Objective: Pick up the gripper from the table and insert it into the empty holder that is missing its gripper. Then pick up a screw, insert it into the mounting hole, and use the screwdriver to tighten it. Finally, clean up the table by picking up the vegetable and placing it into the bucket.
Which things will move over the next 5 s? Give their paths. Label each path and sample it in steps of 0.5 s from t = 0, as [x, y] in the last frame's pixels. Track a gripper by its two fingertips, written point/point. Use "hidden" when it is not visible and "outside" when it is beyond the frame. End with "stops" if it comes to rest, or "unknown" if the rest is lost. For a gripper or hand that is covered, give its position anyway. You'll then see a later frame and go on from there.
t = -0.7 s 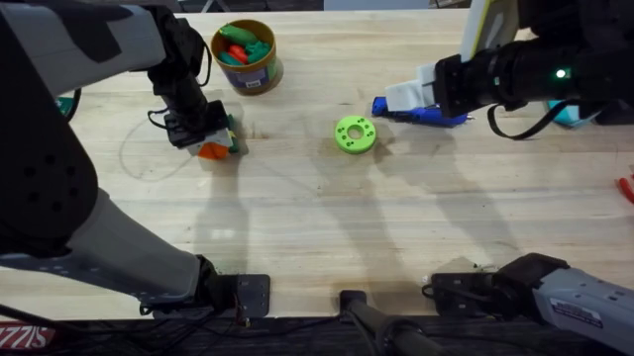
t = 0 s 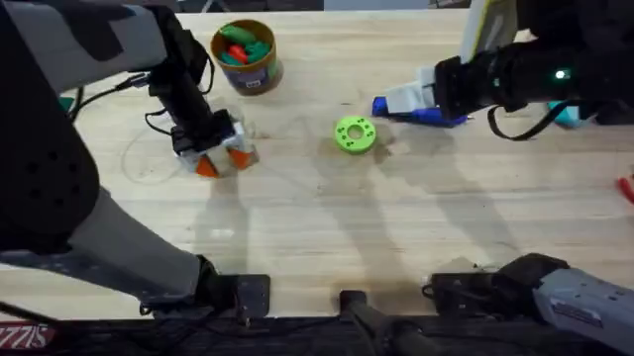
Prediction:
green toy asparagus bundle: [231, 135] [231, 135] [231, 135] [231, 135] [235, 108] [240, 73] [245, 45] stops
left gripper: [216, 177]/[242, 167] [213, 162]/[246, 151] [211, 147]/[251, 135] [222, 142]/[238, 138] [228, 115]/[240, 112] [234, 83]/[245, 78] [235, 56]/[253, 49] [215, 55]/[266, 39] [193, 59]/[255, 44] [158, 106]/[234, 97] [157, 104]/[234, 97]
right gripper: [390, 108]/[390, 102] [390, 108]/[390, 102] [390, 108]/[390, 102] [390, 108]/[390, 102] [390, 107]/[390, 101] [390, 105]/[390, 99] [389, 104]/[389, 98] [389, 104]/[389, 98] [395, 97]/[407, 89] [415, 78]/[475, 60] [413, 84]/[473, 65]

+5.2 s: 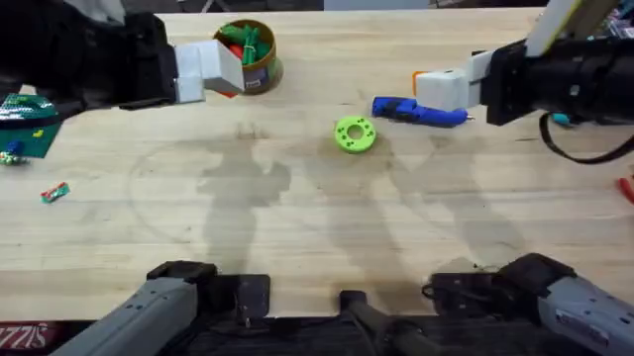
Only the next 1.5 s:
right gripper: [413, 84]/[473, 65] [418, 86]/[487, 61] [433, 91]/[502, 71] [448, 98]/[515, 83]

